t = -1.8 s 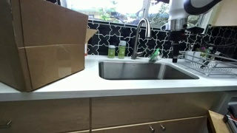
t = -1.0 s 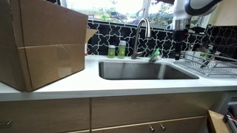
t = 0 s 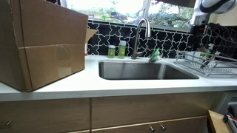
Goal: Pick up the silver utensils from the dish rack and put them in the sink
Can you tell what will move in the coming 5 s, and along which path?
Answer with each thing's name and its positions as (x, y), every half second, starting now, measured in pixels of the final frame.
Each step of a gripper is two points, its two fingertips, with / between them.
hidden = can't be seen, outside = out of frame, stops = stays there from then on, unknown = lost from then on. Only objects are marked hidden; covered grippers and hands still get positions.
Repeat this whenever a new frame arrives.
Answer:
gripper: (194, 50)/(190, 52) (203, 40)/(195, 41) (201, 40)/(192, 42) (199, 40)/(190, 41) (199, 47)/(189, 48) (199, 48)/(189, 49) (197, 47)/(187, 48) (197, 48)/(187, 48) (193, 48)/(187, 49) (193, 48)/(187, 48) (191, 47)/(189, 48)

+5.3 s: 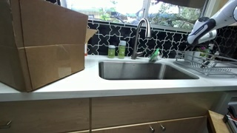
gripper: (191, 47)/(189, 47) (192, 47)/(188, 48) (195, 46)/(186, 47) (199, 45)/(188, 45) (201, 45)/(190, 46) (199, 48)/(189, 48) (199, 48)/(188, 49) (198, 50)/(187, 50) (195, 51)/(188, 51) (192, 50)/(190, 50) (190, 49)/(189, 49)

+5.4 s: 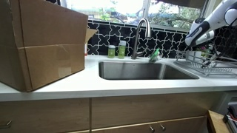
silver utensil: (193, 52) (194, 46) (195, 43) (192, 41) (188, 43) (186, 44) (183, 48) (176, 59) (170, 71) (167, 74) (163, 78)
gripper: (191, 47)/(190, 47) (193, 39)/(192, 39) (195, 33)/(194, 33) (192, 36)/(191, 36) (185, 40)/(184, 40) (184, 41)/(183, 41) (179, 46)/(178, 46) (170, 60)/(169, 60) (166, 70)/(165, 70) (164, 72)/(163, 72) (161, 76)/(160, 76)

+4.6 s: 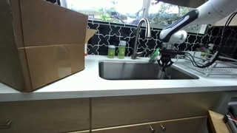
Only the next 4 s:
silver utensil: (167, 74) (161, 78) hidden hidden hidden hidden hidden hidden hidden
gripper: (164, 72)/(163, 72) (160, 77)/(159, 77) (154, 83)/(153, 83) (151, 85)/(150, 84) (150, 86)/(149, 85) (151, 86)/(147, 84) (154, 83)/(145, 80) (155, 76)/(146, 73) (160, 72)/(151, 69)

